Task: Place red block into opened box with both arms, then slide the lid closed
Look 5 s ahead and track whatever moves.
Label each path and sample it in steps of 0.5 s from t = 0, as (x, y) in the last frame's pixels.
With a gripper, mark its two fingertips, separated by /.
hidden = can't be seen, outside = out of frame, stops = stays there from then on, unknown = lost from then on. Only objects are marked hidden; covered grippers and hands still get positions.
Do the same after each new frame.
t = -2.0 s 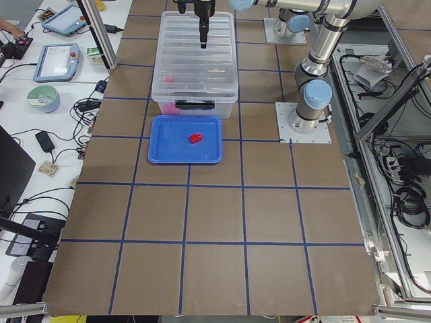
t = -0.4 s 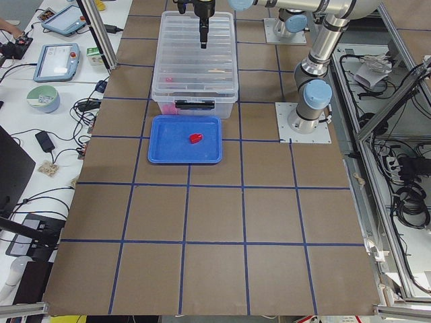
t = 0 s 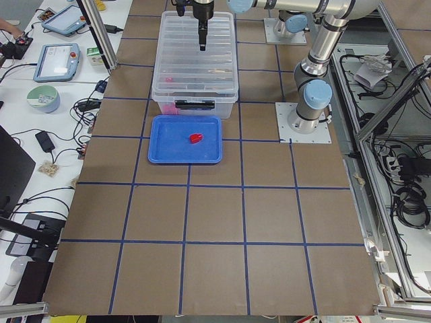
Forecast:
red block: (196, 138) (196, 138) (196, 138) (196, 138) (196, 138) (196, 138) (196, 138) (194, 135) (189, 111) (193, 86) (200, 81)
clear ribbed plastic lid: (196, 55) (196, 46) (197, 37) (197, 32) (197, 27) stops
robot's left gripper: (203, 51)/(203, 37) (197, 73)/(198, 58) (192, 111)/(193, 95) (192, 130)/(191, 114) (194, 139)/(192, 123) (197, 143)/(192, 128) (197, 145)/(192, 132) (195, 141)/(193, 136) (187, 120)/(185, 114) (192, 82)/(192, 76) (198, 86)/(198, 81)
robot's right gripper: (197, 16)/(199, 6) (198, 11)/outside (197, 4)/outside outside outside outside outside outside stops

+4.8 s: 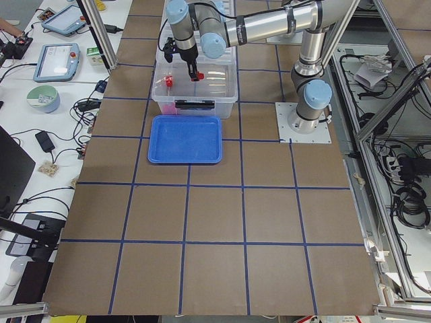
red block: (197, 77) (203, 85) (208, 94) hidden hidden hidden hidden hidden hidden hidden hidden
clear ribbed plastic lid: (197, 25) (197, 25) (197, 25) (197, 25) (197, 25) (197, 25) (197, 25) (197, 25) (197, 27) (197, 38) (196, 45)
robot's left gripper: (196, 81)/(196, 76) (201, 91)/(200, 86) (207, 98)/(206, 93) (204, 100)/(203, 93) (197, 86)/(196, 72) (198, 69)/(197, 55) (201, 59)/(201, 45) (200, 57)/(202, 43) stops
robot's right gripper: outside outside outside outside outside outside outside outside outside (203, 4)/outside (201, 12)/(203, 3)

